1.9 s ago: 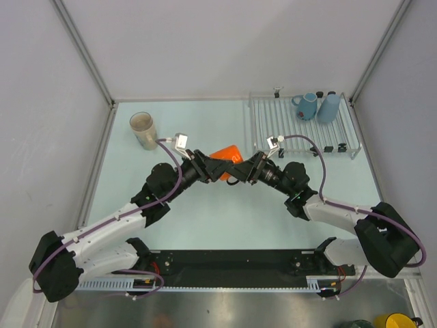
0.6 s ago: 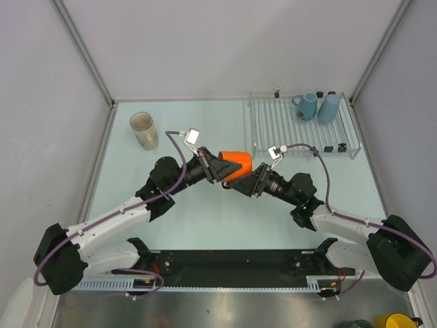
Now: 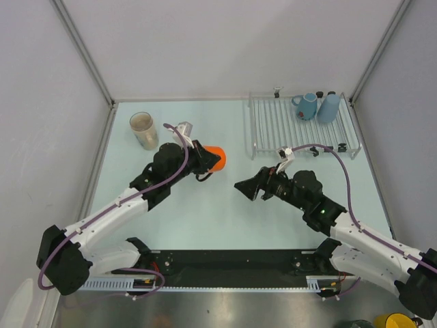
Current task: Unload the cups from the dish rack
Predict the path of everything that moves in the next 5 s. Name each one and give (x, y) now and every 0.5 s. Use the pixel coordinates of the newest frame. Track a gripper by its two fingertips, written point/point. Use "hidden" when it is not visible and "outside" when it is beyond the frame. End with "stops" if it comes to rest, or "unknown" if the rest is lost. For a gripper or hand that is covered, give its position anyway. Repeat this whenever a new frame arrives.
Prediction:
orange mug with black handle: (210, 159) (196, 150) (199, 137) (192, 139) (192, 139) (194, 137) stops
robot's left gripper: (218, 156)/(219, 156) (203, 149)/(205, 149) (212, 142)/(214, 142) (199, 136)/(200, 136) (201, 141)/(203, 141) (203, 136)/(204, 136) (198, 134)/(204, 134) (191, 95)/(213, 93) (189, 153)/(213, 151) (183, 158)/(207, 155) (182, 163)/(206, 160)
robot's right gripper: (236, 184)/(249, 179) (253, 178)/(274, 179) (256, 176)/(278, 178) (260, 164)/(282, 167) (258, 164)/(279, 167) (258, 164)/(279, 167) (258, 163)/(279, 167) (269, 153)/(292, 159) (298, 109)/(322, 122) (316, 102)/(335, 115) (321, 95)/(338, 109)

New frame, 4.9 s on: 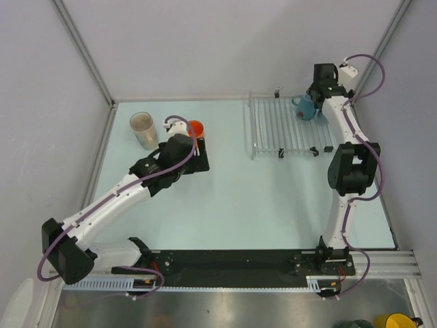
plain blue tumbler: (328, 109) (328, 109) (328, 109) (327, 108) (328, 111) (321, 113) (294, 131) (259, 161) (242, 168) (233, 169) (232, 163)
robot's left gripper: (182, 162)/(206, 160) (184, 165)/(208, 163) (186, 167)/(210, 165) (188, 169)/(212, 167) (189, 169)/(213, 167) (187, 166)/(211, 164) (196, 169)/(216, 166) (223, 172)/(235, 173) (231, 168)/(238, 172) (240, 175)/(240, 175) (237, 166)/(238, 166)
robot's right gripper: (319, 94)/(337, 108) (326, 95)/(342, 110) (327, 95)/(342, 109) (326, 100)/(338, 111) (327, 105)/(339, 116) (322, 97)/(336, 110) (301, 128)/(313, 138) (259, 158)/(265, 163) (247, 165)/(248, 168) (242, 166)/(242, 168) (248, 160)/(257, 165)

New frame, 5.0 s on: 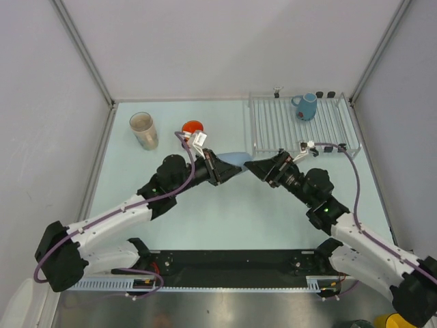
plain blue tumbler: (232, 163) hidden (196, 189) stops
robot's left gripper: (239, 167)/(240, 167) (206, 187)/(208, 187) (202, 199)/(203, 199) (207, 198)/(210, 199) (202, 182)/(218, 186) (197, 156)/(218, 159) (194, 171)/(214, 173) (194, 172)/(214, 174) (196, 173)/(216, 175) (198, 174)/(217, 176) (199, 175)/(218, 178)
robot's right gripper: (246, 162)/(254, 167) (275, 157)/(297, 168) (277, 162)/(300, 172) (275, 164)/(298, 174) (274, 163)/(296, 172) (293, 122)/(313, 136) (293, 97)/(313, 108) (304, 95)/(324, 105) (305, 91)/(324, 102) (303, 96)/(321, 106) (304, 95)/(316, 103)

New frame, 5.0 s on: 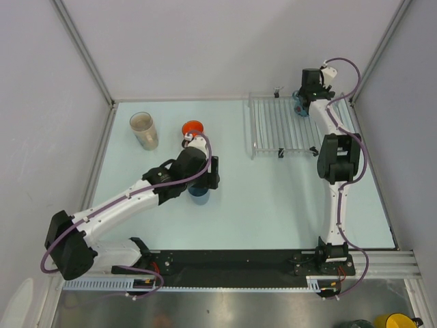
blue mug with red flower: (304, 103) (305, 103) (302, 109) (301, 112) (299, 115) (296, 115) (289, 115) (282, 116) (277, 129) (261, 141) (253, 143)
robot's left gripper: (199, 176)/(218, 178) (199, 177)/(218, 180) (200, 177)/(218, 180) (199, 176)/(218, 179) (199, 177)/(218, 178) (209, 169)/(227, 169) (217, 163)/(237, 160) (223, 157)/(237, 151) (240, 149)/(251, 146) (245, 145)/(254, 144) (247, 146)/(253, 145)
robot's right gripper: (306, 95)/(316, 101) (306, 94)/(318, 101) (301, 100)/(314, 106) (300, 103)/(313, 109) (301, 100)/(314, 107) (304, 106)/(313, 117) (298, 112)/(300, 123) (294, 110)/(295, 120) (288, 122)/(288, 132) (269, 133)/(271, 141) (261, 136)/(262, 144)

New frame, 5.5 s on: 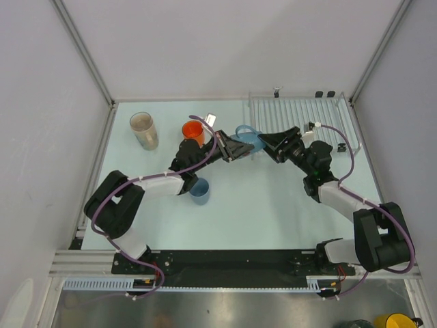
blue mug with red flower: (249, 142) (243, 144) (232, 152) (225, 167) (224, 180) (232, 180) (228, 186) (223, 193) (223, 193) (229, 189) (229, 189)
robot's left gripper: (252, 145)/(253, 145) (247, 149)/(249, 149) (230, 146)/(232, 146) (227, 184)/(230, 185) (228, 194)/(230, 195) (240, 187)/(242, 189) (233, 194)/(235, 196) (229, 202)/(231, 204) (230, 202)/(232, 204) (235, 197)/(237, 198) (229, 193)/(239, 200)
robot's right gripper: (259, 136)/(261, 143) (260, 135)/(264, 145) (274, 132)/(285, 143) (277, 145)/(291, 156) (276, 151)/(291, 163) (275, 154)/(290, 165) stops

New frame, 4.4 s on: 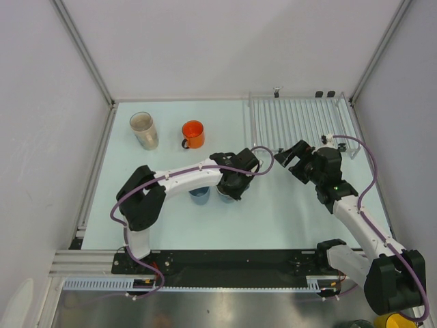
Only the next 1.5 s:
robot's left gripper: (235, 197)/(237, 199) (230, 194)/(239, 200) (231, 171)/(245, 181) (190, 145)/(217, 153)
robot's right gripper: (276, 156)/(290, 167) (276, 156)/(290, 167) (277, 154)/(292, 165) (280, 152)/(298, 161)

